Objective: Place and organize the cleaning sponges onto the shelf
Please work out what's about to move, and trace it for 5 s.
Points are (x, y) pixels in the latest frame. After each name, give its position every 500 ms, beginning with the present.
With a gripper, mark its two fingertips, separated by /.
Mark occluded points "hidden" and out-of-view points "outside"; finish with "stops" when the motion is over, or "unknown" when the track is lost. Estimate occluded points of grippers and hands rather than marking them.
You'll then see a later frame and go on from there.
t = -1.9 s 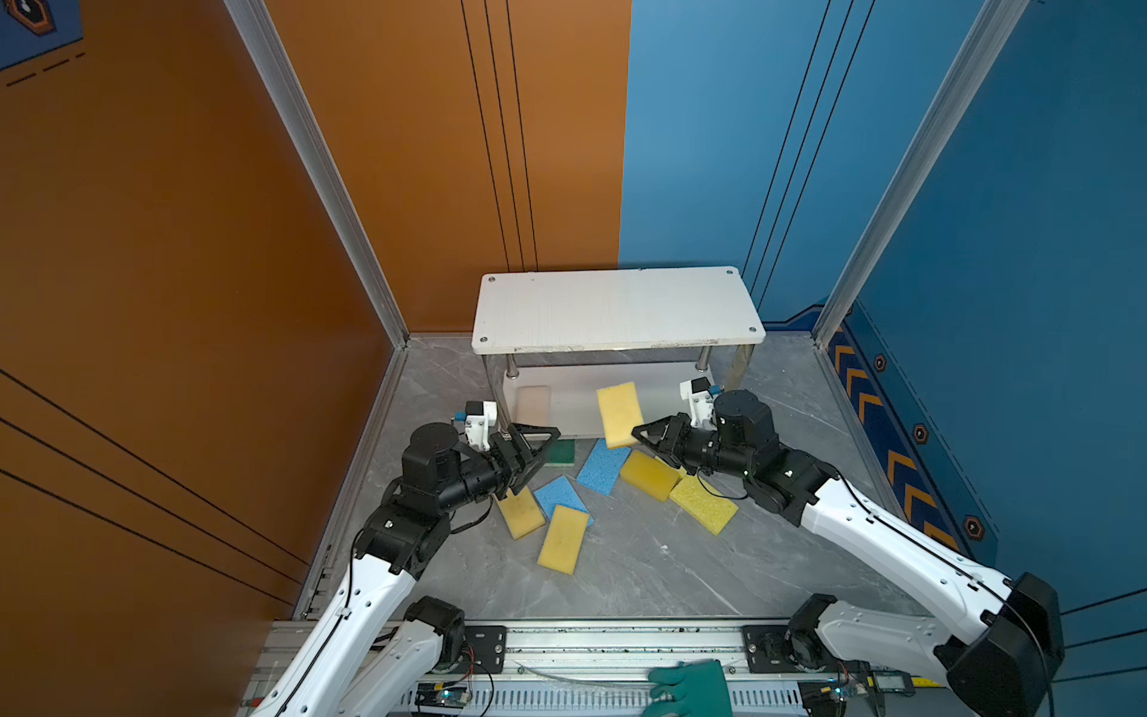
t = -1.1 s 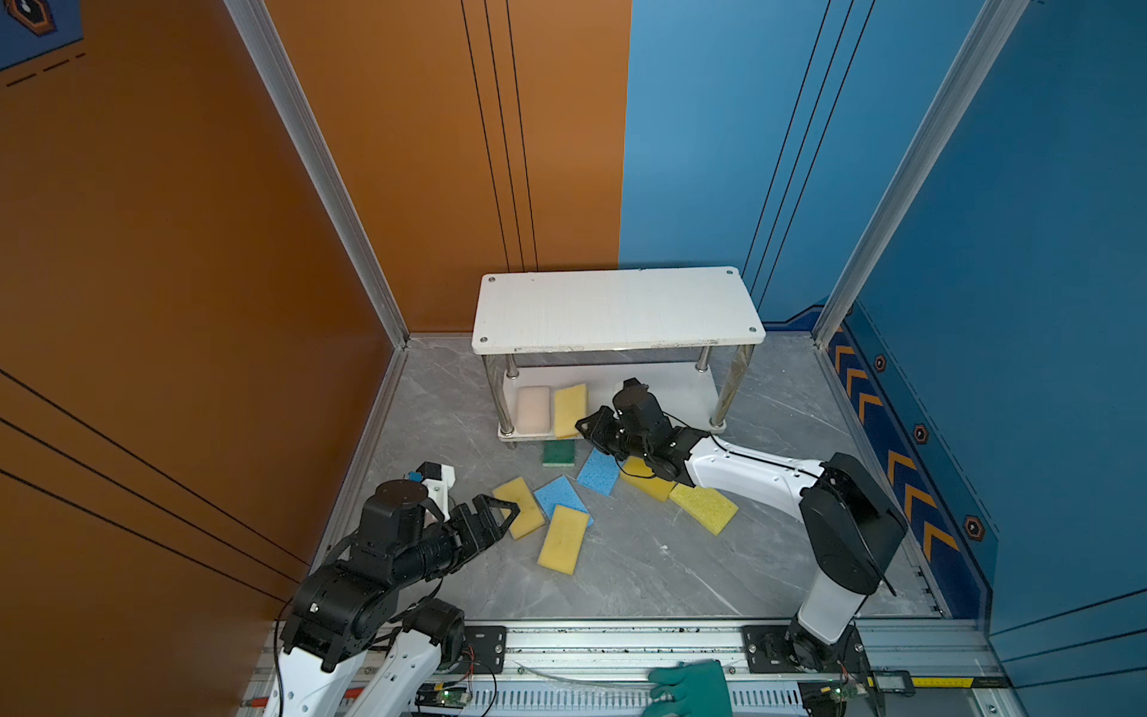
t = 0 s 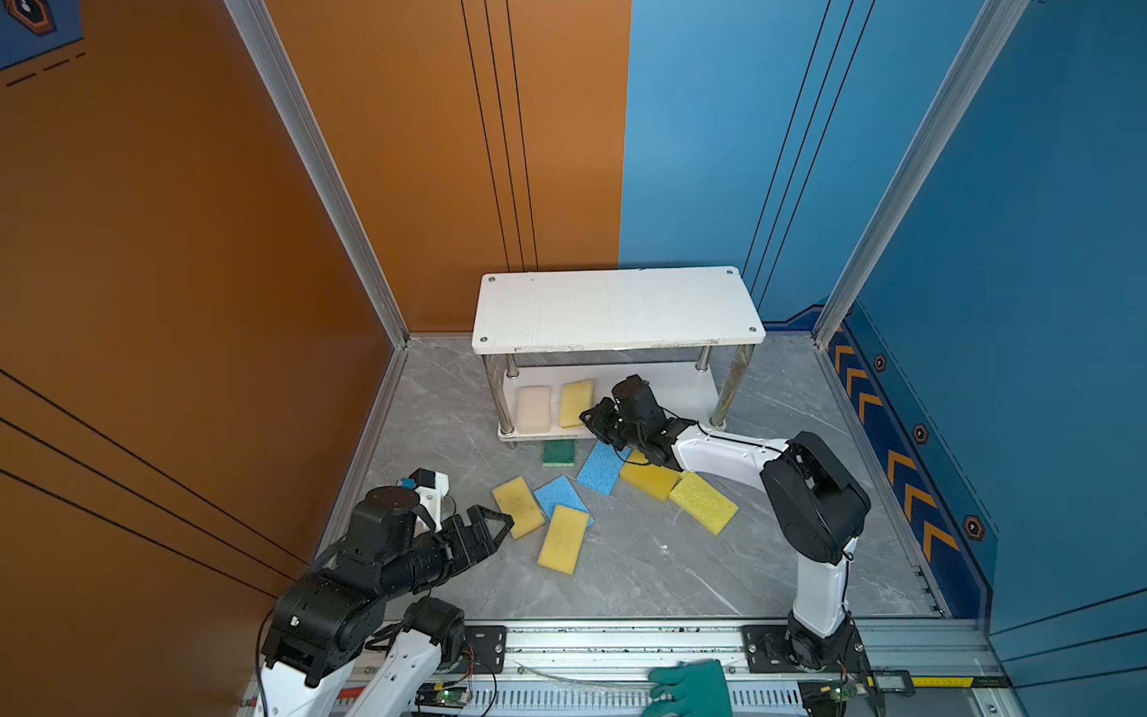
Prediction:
robot's right gripper: (581, 415)/(585, 419) (573, 416)/(577, 420) (568, 416)/(580, 427) (560, 418)/(581, 432) (553, 415)/(586, 434) (562, 417)/(597, 436) (565, 409)/(600, 426) (561, 396)/(593, 412) (551, 385)/(579, 404) (568, 392)/(597, 411) (574, 439)/(612, 448)

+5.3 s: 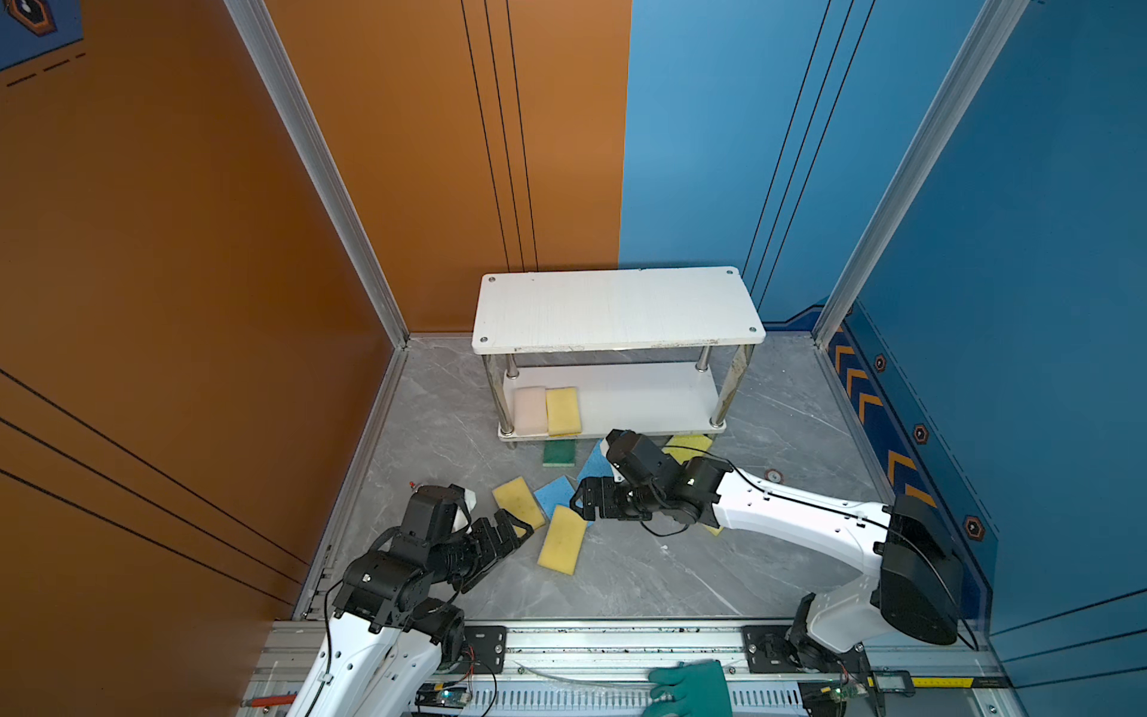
golden yellow sponge: (563, 540) (563, 540) (562, 540) (561, 538) (583, 519) (631, 481) (641, 490) (639, 499) (638, 504) stops
robot's left gripper: (497, 560)/(532, 530) (502, 564)/(532, 531) (503, 565)/(534, 532) (503, 562)/(534, 530) (508, 552)/(538, 521) (546, 522)/(573, 498) (598, 489)/(623, 471) (612, 488)/(630, 477) (617, 484)/(629, 476) stops
robot's right gripper: (572, 504)/(611, 505) (568, 541)/(599, 543) (561, 542)/(582, 544) (568, 541)/(575, 542) (586, 524)/(588, 525) (644, 475)/(646, 476) (652, 492)/(654, 493) (648, 499)/(650, 499) (644, 506)/(646, 506) stops

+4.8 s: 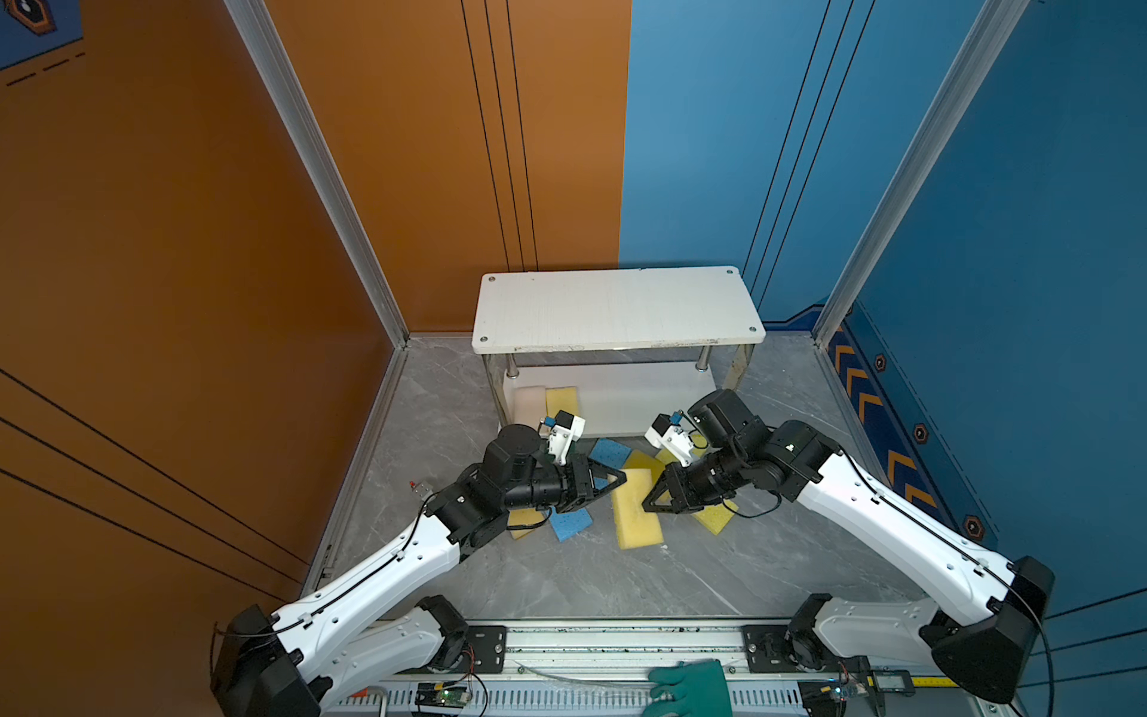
golden yellow sponge: (636, 509) (635, 509) (633, 510) (631, 507) (628, 490) (623, 463) (620, 457) (620, 453) (620, 452) stops
robot's left gripper: (621, 481)/(625, 478) (622, 481)/(625, 479) (619, 482)/(622, 479) (616, 479)/(619, 476) (609, 467)/(611, 463) (600, 438)/(600, 434) (597, 436)/(597, 432) (597, 433)/(597, 429) (597, 433)/(597, 429) (596, 436)/(597, 425) (592, 453)/(596, 426)
robot's right gripper: (644, 508)/(646, 508) (640, 506)/(653, 505) (639, 498)/(660, 496) (635, 496)/(664, 494) (641, 471)/(663, 480) (638, 464)/(652, 476) (636, 461)/(645, 471) stops

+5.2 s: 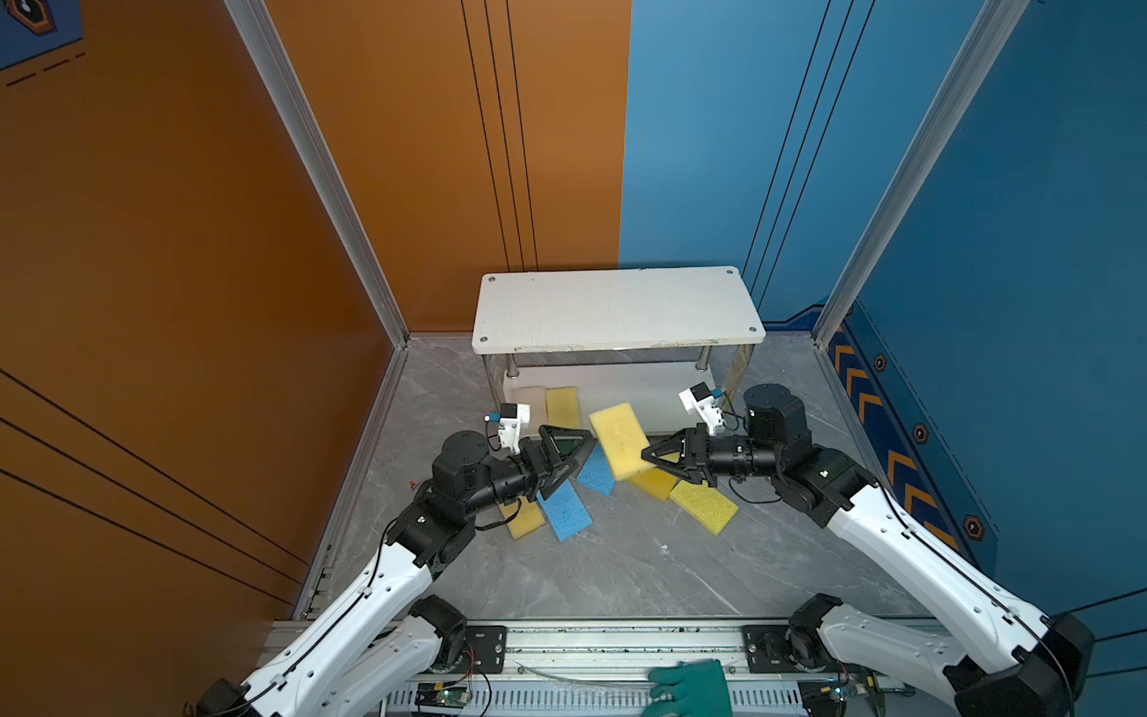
golden yellow sponge: (622, 441) (627, 426) (617, 423) (600, 414) stops
robot's left gripper: (577, 461)/(590, 435) (517, 494)/(543, 468) (510, 512)/(537, 485) (507, 522)/(533, 495) (505, 528)/(530, 500) (505, 527)/(530, 497) (505, 523)/(529, 491) (505, 521)/(527, 489) (507, 531)/(528, 496) (509, 544)/(530, 508) (516, 562)/(541, 529)
robot's right gripper: (643, 455)/(646, 459) (642, 439)/(648, 443) (626, 435)/(632, 439) (609, 424)/(615, 427) (610, 423)/(616, 426) (604, 418)/(610, 421) (601, 413)/(617, 422) (599, 412)/(620, 423) (614, 417)/(637, 427) (643, 460)/(671, 466) (688, 485)/(720, 493)

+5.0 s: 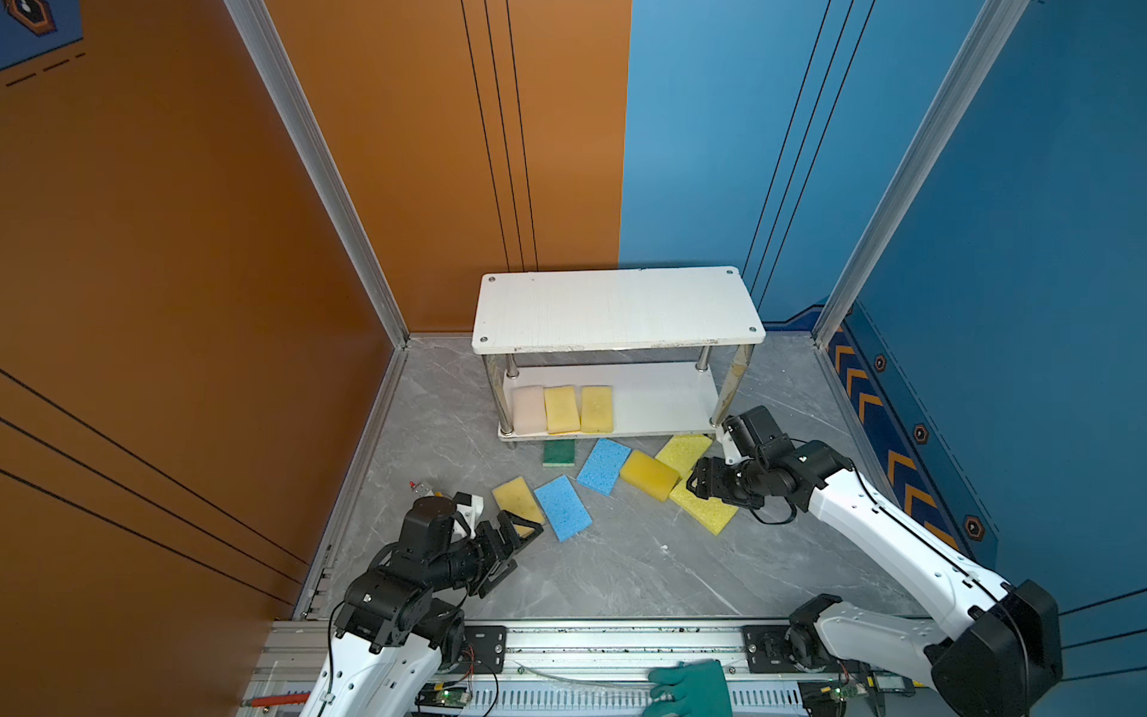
porous lemon yellow sponge: (703, 504) (703, 504) (703, 504) (698, 505) (694, 505) (694, 505) (690, 511) (677, 533) (673, 536) (668, 540) (670, 529)
robot's left gripper: (516, 562)/(541, 529) (517, 568)/(544, 535) (517, 570)/(543, 537) (517, 570)/(543, 537) (517, 571)/(543, 538) (517, 573)/(542, 539) (518, 573)/(541, 538) (519, 574)/(543, 539) (525, 570)/(551, 537) (536, 565)/(565, 534) (545, 551)/(573, 523)
robot's right gripper: (688, 485)/(720, 493) (710, 498)/(742, 506) (702, 493)/(732, 499) (694, 492)/(722, 496) (682, 498)/(706, 502) (684, 479)/(710, 484) (681, 491)/(705, 497) (664, 522)/(688, 524) (664, 537)/(685, 537) (674, 538)/(682, 538) (680, 527)/(682, 527)

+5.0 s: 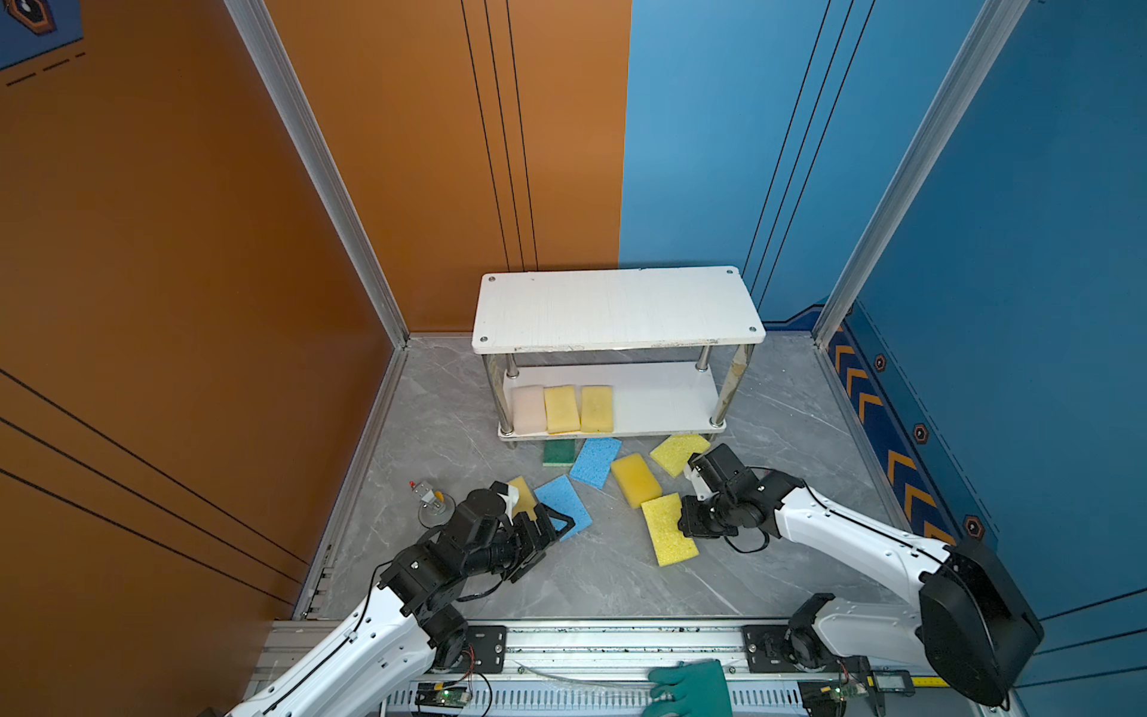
porous lemon yellow sponge: (670, 529) (668, 498) (636, 495) (620, 504) (617, 505) (615, 505) (608, 501) (600, 481) (591, 457) stops
robot's left gripper: (545, 551)/(573, 523) (580, 524)/(608, 502) (602, 505)/(629, 491) (601, 498)/(619, 488) (604, 496)/(611, 492) (604, 495)/(607, 493) (599, 493)/(601, 491) (586, 469)/(587, 467) (580, 449)/(581, 446) stops
robot's right gripper: (680, 527)/(682, 527) (680, 498)/(682, 498) (648, 492)/(649, 492) (628, 501)/(629, 501) (627, 502)/(628, 502) (624, 501)/(627, 501) (617, 495)/(629, 497) (622, 463)/(650, 475) (621, 447)/(632, 464) (612, 451)/(620, 464) (613, 455)/(617, 462)

